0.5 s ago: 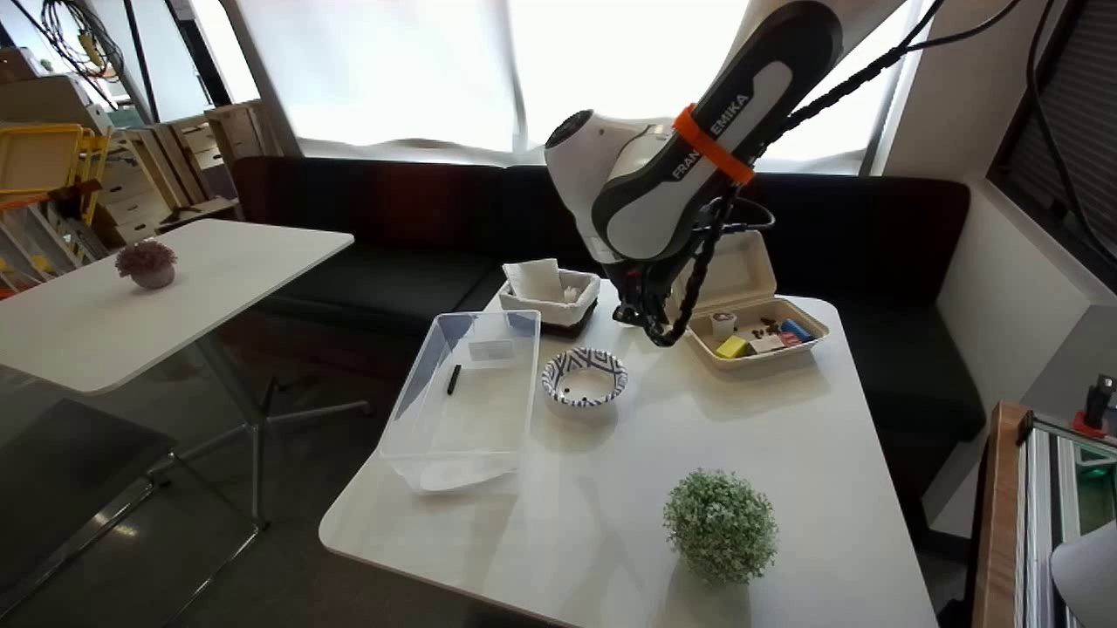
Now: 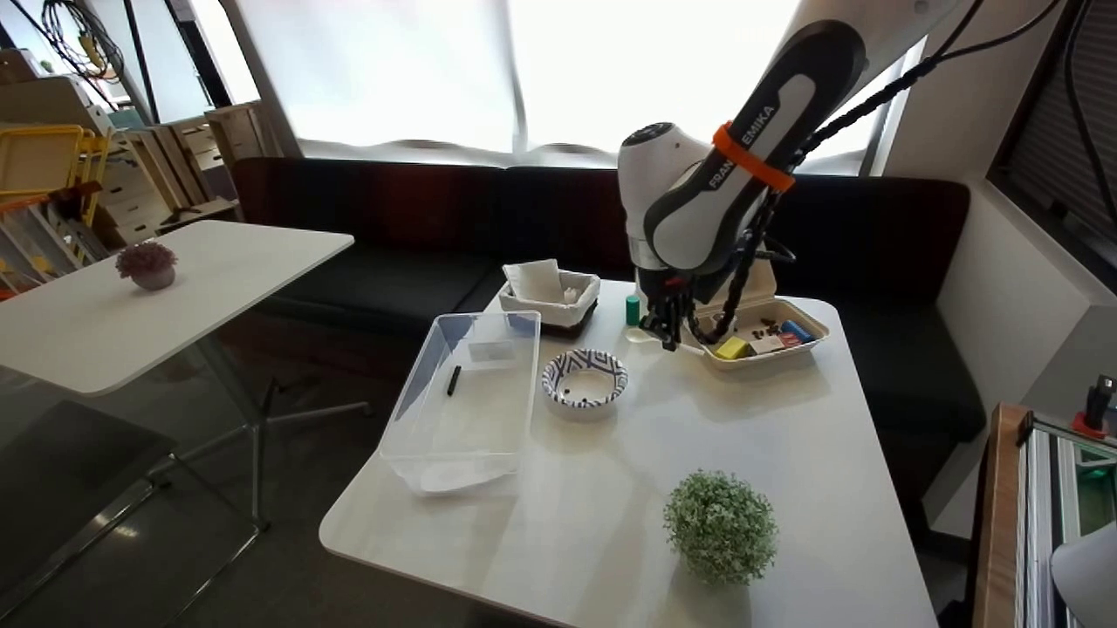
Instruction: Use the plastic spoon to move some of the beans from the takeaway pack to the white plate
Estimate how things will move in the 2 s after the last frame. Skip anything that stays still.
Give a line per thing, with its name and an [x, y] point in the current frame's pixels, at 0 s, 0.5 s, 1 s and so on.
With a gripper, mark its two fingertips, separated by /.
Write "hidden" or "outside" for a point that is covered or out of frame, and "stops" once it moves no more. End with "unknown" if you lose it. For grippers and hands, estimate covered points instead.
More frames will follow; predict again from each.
white plastic spoon: [660, 344] [677, 366] [677, 380] [674, 392] [674, 389]
gripper: [674, 342]/[671, 346] [689, 365]/[686, 369] [687, 380]/[683, 384] [684, 381]/[670, 397] [686, 317]/[657, 342]

